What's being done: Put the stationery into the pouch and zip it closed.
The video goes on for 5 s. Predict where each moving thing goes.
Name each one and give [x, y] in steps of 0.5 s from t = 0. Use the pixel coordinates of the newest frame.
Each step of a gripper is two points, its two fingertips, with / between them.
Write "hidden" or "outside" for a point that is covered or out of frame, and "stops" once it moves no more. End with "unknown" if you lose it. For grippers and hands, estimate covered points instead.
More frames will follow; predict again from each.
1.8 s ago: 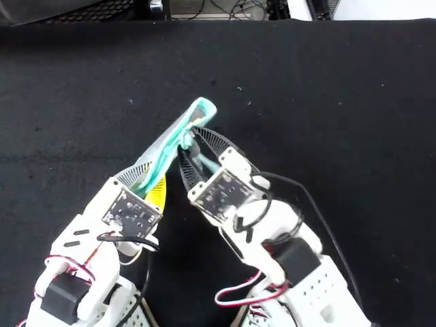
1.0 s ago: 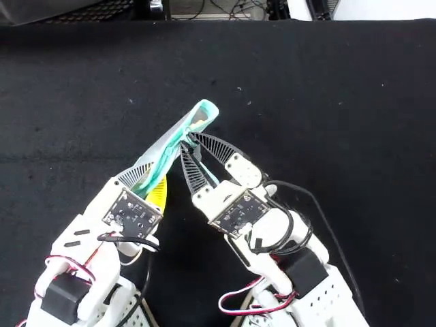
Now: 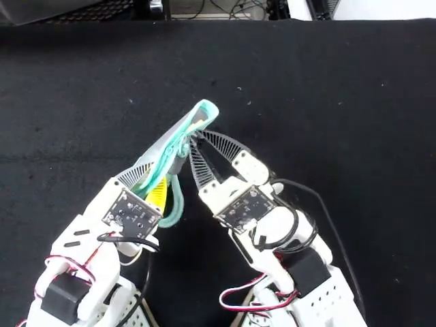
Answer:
right gripper: [190, 137]/[197, 131] [181, 143]/[189, 133] [173, 149]/[181, 136] [175, 147]/[183, 135] [179, 143]/[186, 134] [184, 139]/[190, 132] [183, 137]/[191, 127] [183, 135]/[191, 122] [182, 133]/[192, 117] [190, 130]/[201, 115] [199, 128]/[210, 114]

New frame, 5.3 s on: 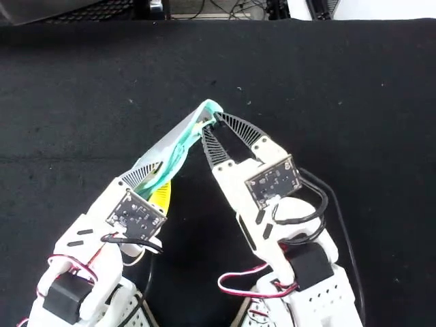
translucent mint zipper pouch: [171, 152] [172, 152] [174, 153] [179, 153] [181, 153] [179, 153] [176, 152] [169, 146] [144, 119] [127, 102] [141, 126]
left gripper: [162, 161]/[168, 167] [162, 162]/[169, 167] [163, 163]/[170, 168] [165, 164]/[172, 169] [166, 165]/[173, 169] [164, 165]/[171, 170] [159, 166]/[167, 170] [152, 161]/[159, 164] [130, 132]/[137, 134] [122, 111]/[130, 113] [171, 124]/[182, 125]
right gripper: [204, 126]/[215, 112] [221, 107]/[230, 95] [239, 96]/[249, 89] [252, 91]/[264, 86] [256, 88]/[269, 83] [256, 101]/[266, 97] [255, 124]/[263, 122] [255, 145]/[260, 143] [253, 156]/[259, 155] [255, 164]/[261, 164] [272, 162]/[278, 162]

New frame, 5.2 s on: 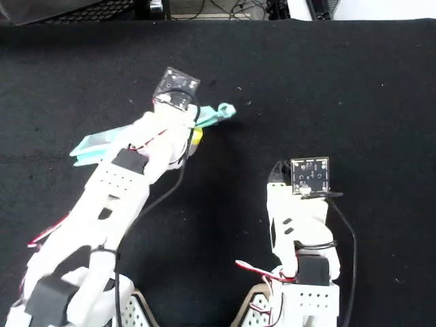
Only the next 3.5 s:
translucent mint zipper pouch: [146, 136] [170, 150] [175, 187] stops
left gripper: [191, 129]/[202, 129] [149, 112]/[181, 123] [131, 131]/[161, 138] [108, 163]/[125, 166] [102, 190]/[114, 193] [105, 203]/[116, 209] [106, 207]/[116, 214] [106, 207]/[116, 214]
right gripper: [279, 161]/[285, 161] [279, 161]/[285, 161] [279, 161]/[285, 161] [257, 167]/[262, 166] [248, 204]/[254, 203] [249, 218]/[255, 217] stops

